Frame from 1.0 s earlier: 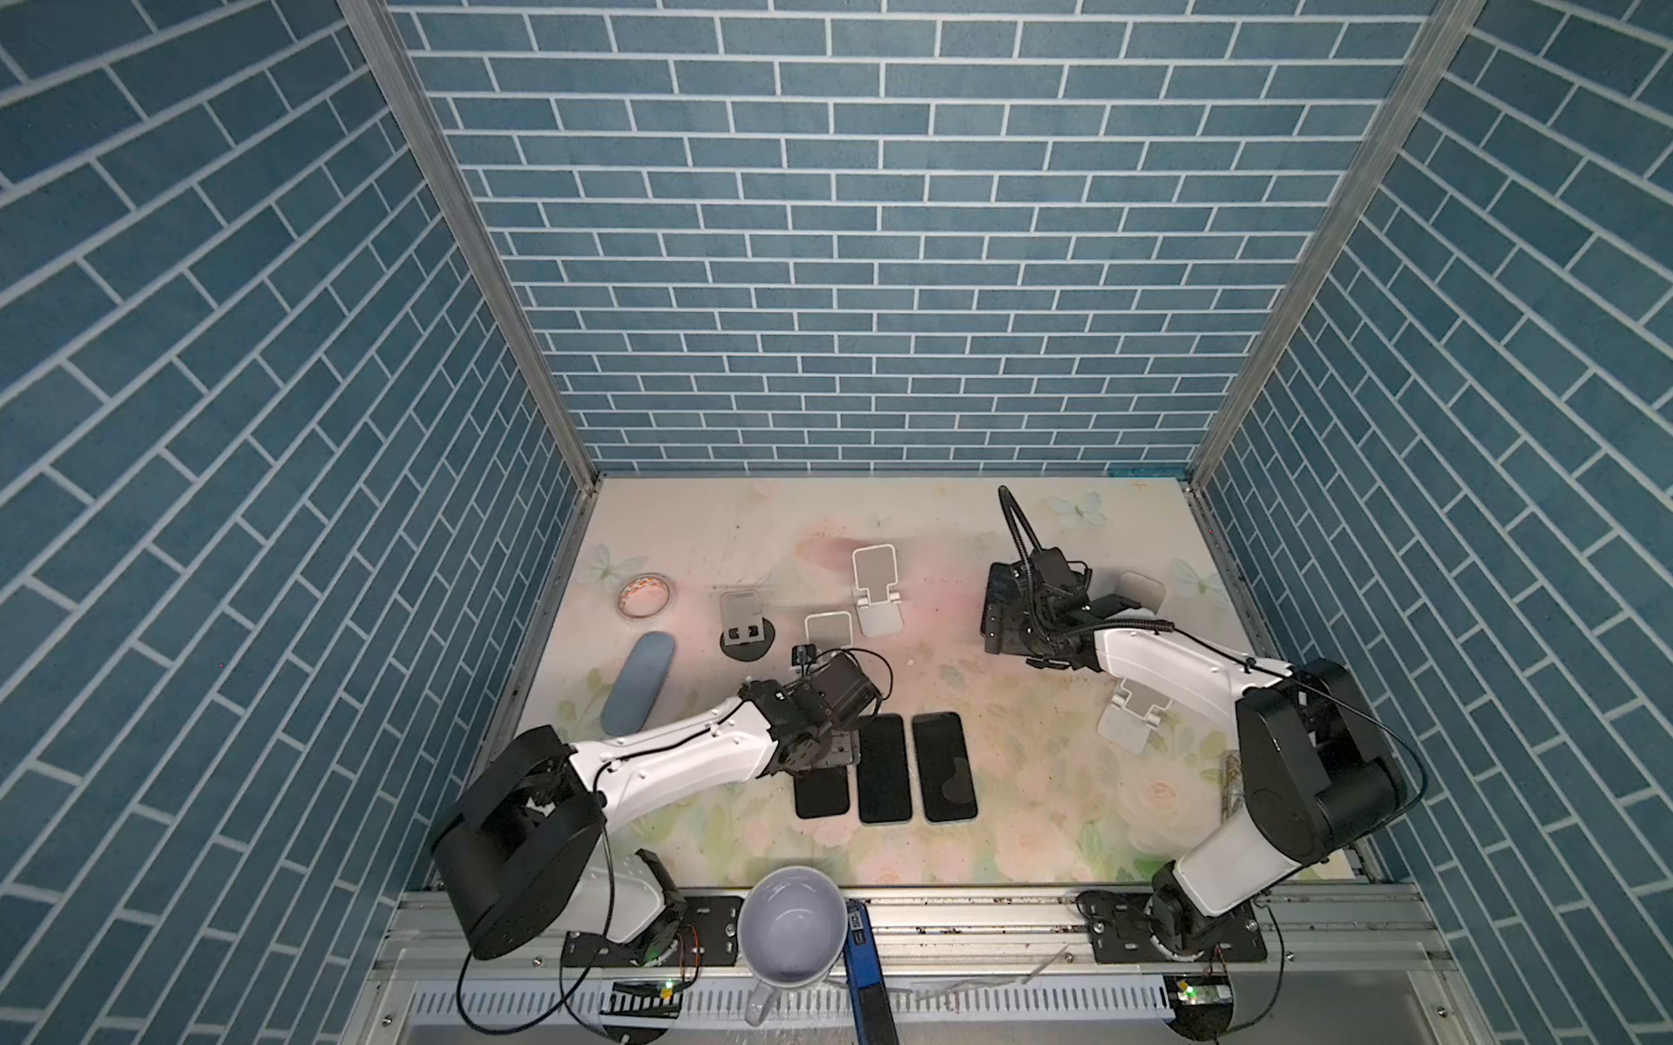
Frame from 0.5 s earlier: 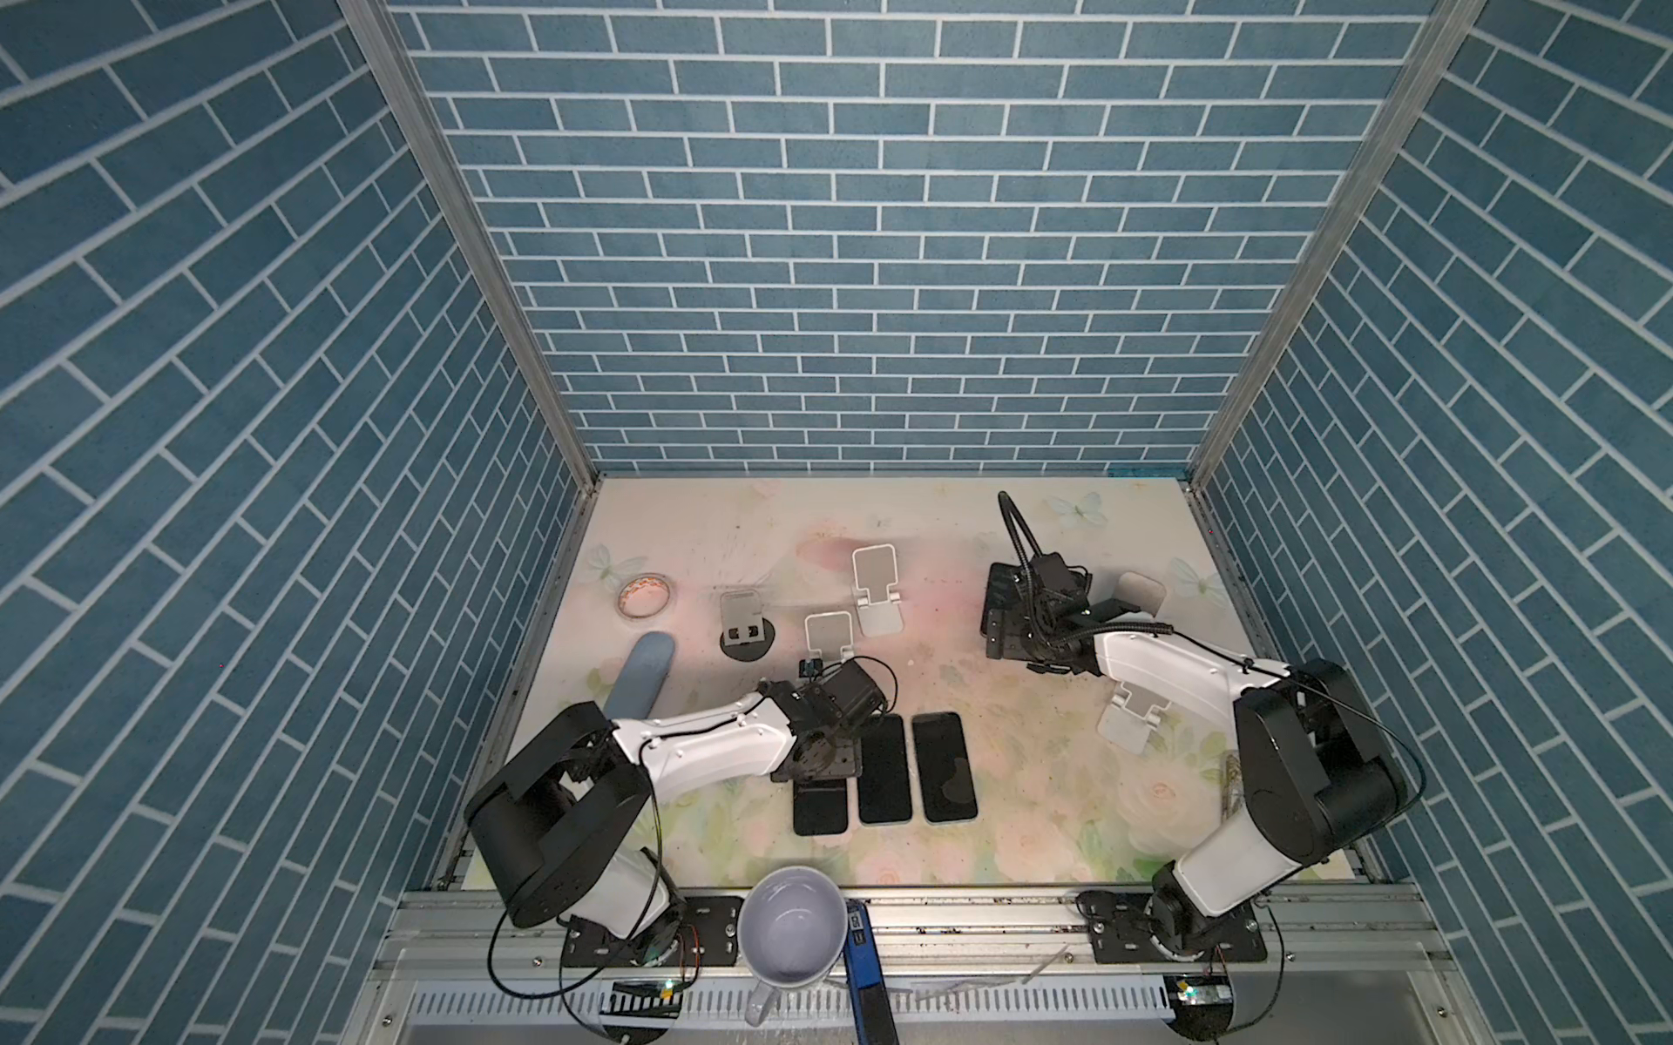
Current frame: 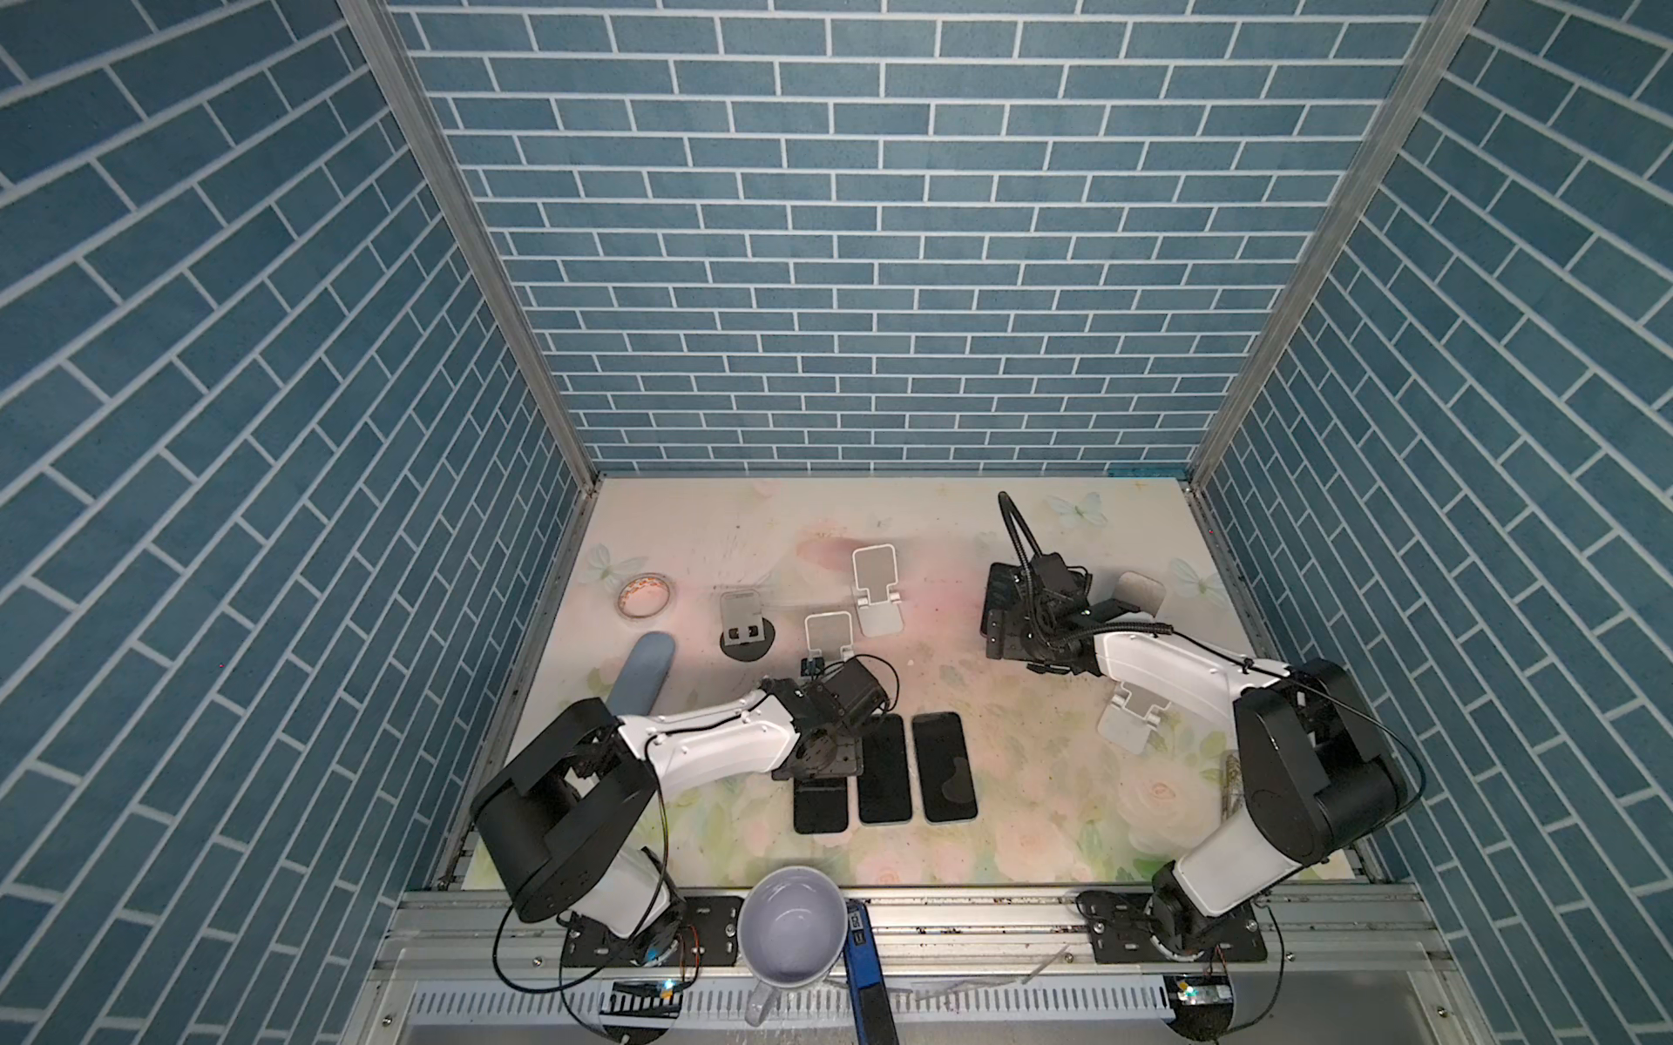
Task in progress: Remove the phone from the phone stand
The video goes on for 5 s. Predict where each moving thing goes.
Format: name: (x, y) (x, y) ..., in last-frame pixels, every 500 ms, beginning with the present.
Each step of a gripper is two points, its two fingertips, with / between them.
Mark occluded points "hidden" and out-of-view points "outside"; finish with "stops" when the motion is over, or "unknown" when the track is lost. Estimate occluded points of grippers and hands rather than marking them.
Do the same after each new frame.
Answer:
robot's left gripper: (798, 760)/(848, 756) (797, 759)/(850, 755) (797, 758)/(852, 754) (780, 729)/(844, 727) (745, 680)/(818, 677) (643, 648)/(722, 630) (588, 656)/(665, 633) (604, 651)/(677, 634) (624, 637)/(692, 625) (623, 641)/(690, 629) (630, 626)/(697, 616)
robot's right gripper: (992, 636)/(1043, 643) (992, 636)/(1043, 643) (992, 636)/(1043, 643) (993, 634)/(1044, 641) (1001, 637)/(1054, 644) (1085, 580)/(1148, 593) (1165, 594)/(1228, 617) (1128, 604)/(1189, 620) (1133, 599)/(1196, 613) (1119, 594)/(1180, 604) (1123, 583)/(1184, 594)

